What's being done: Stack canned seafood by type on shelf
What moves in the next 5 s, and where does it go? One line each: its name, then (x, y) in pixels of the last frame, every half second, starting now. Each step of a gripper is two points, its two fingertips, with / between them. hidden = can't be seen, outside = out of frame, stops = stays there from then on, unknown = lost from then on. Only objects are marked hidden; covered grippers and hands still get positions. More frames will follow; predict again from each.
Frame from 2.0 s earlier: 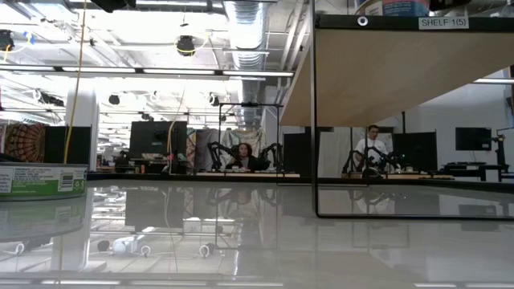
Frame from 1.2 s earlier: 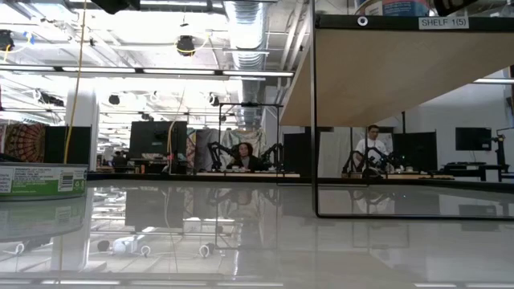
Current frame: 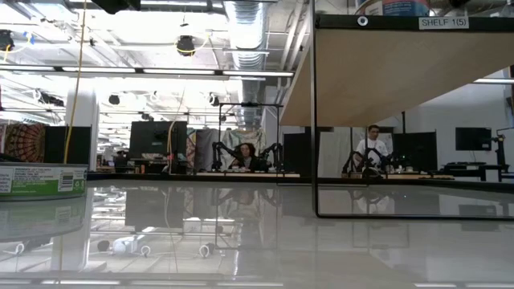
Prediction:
green tuna can: (37, 181) (37, 181) (37, 181) (37, 181) (49, 181) (81, 178) (94, 178) (96, 178) (96, 178) (103, 176) (138, 162)
robot's left gripper: outside outside (221, 26)/(211, 7) (111, 116)/(91, 102) (77, 167)/(65, 165) (104, 164)/(104, 164) (111, 158)/(111, 158) (112, 158)/(112, 158) (126, 150)/(128, 148) (124, 160)/(119, 161) (130, 174)/(130, 174)
robot's right gripper: outside outside outside/(469, 10) (511, 18)/(485, 50) outside/(482, 56) outside/(483, 55) outside/(482, 41) outside/(481, 38) outside/(481, 38) outside/(476, 37) outside/(474, 37)

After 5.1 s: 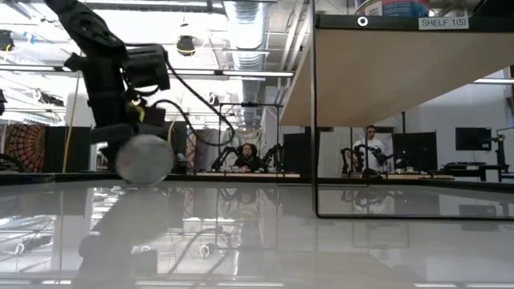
green tuna can: (145, 160) (234, 178) (234, 178) (224, 178) (211, 178) (201, 178) (201, 178) (201, 178) (201, 178) (201, 178) (197, 172)
robot's left gripper: (132, 178)/(132, 178) (166, 159)/(166, 159) (218, 144)/(220, 146) (217, 174)/(218, 175) (192, 178)/(192, 178) (195, 151)/(195, 151) (189, 155)/(185, 163) (178, 171)/(173, 177) (185, 158)/(185, 159) (189, 161)/(181, 171) (179, 184)/(178, 184)
robot's right gripper: outside/(474, 36) outside/(474, 35) outside/(466, 25) outside/(465, 25) outside/(465, 19) outside/(465, 18) outside/(465, 18) outside/(465, 17) outside/(464, 17) outside/(458, 20) outside/(458, 19)

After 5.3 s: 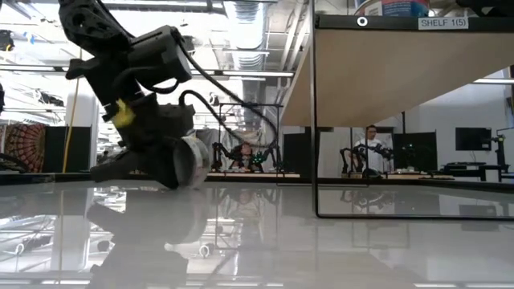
green tuna can: (190, 162) (192, 163) (193, 163) (193, 152) (191, 124) (189, 96) (234, 21) (282, 1) (309, 7) (315, 13) (319, 18)
robot's left gripper: (167, 189)/(167, 189) (169, 161)/(169, 161) (201, 126)/(181, 136) (204, 146)/(180, 155) (181, 156)/(168, 159) (180, 111)/(171, 109) (232, 19)/(228, 7) outside (303, 17)/(304, 2) (310, 20)/(311, 3) (311, 27)/(315, 11)
robot's right gripper: outside/(458, 19) outside/(457, 20) outside/(456, 20) outside/(448, 20) outside/(448, 20) outside/(466, 16) outside outside outside outside outside

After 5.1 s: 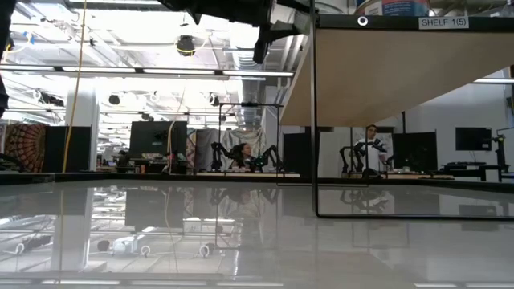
green tuna can: (320, 18) (321, 22) (323, 25) (323, 29) (323, 32) stops
robot's left gripper: (311, 26)/(315, 10) (320, 29)/(324, 12) (322, 27)/(326, 5) (319, 33)/(325, 5) (316, 42)/(323, 10) (305, 41)/(310, 11) (300, 39)/(307, 12) (297, 40)/(304, 16) (253, 25)/(248, 9) (197, 7)/outside outside

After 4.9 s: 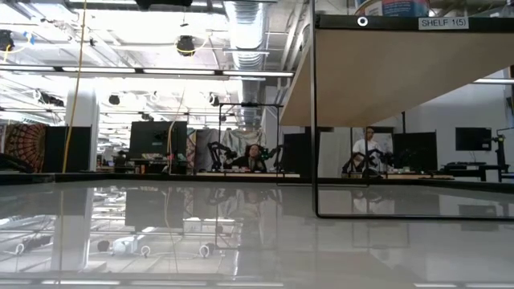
blue and pink can: hidden hidden hidden hidden hidden hidden (11, 178) (84, 175) (84, 175) (86, 173) (101, 164)
robot's left gripper: outside (200, 6)/outside (193, 9)/outside (156, 22)/outside (45, 50)/outside outside (49, 146)/outside (142, 102)/(132, 113) (93, 134)/(66, 144) (79, 160)/(65, 168) (53, 168)/(53, 168)

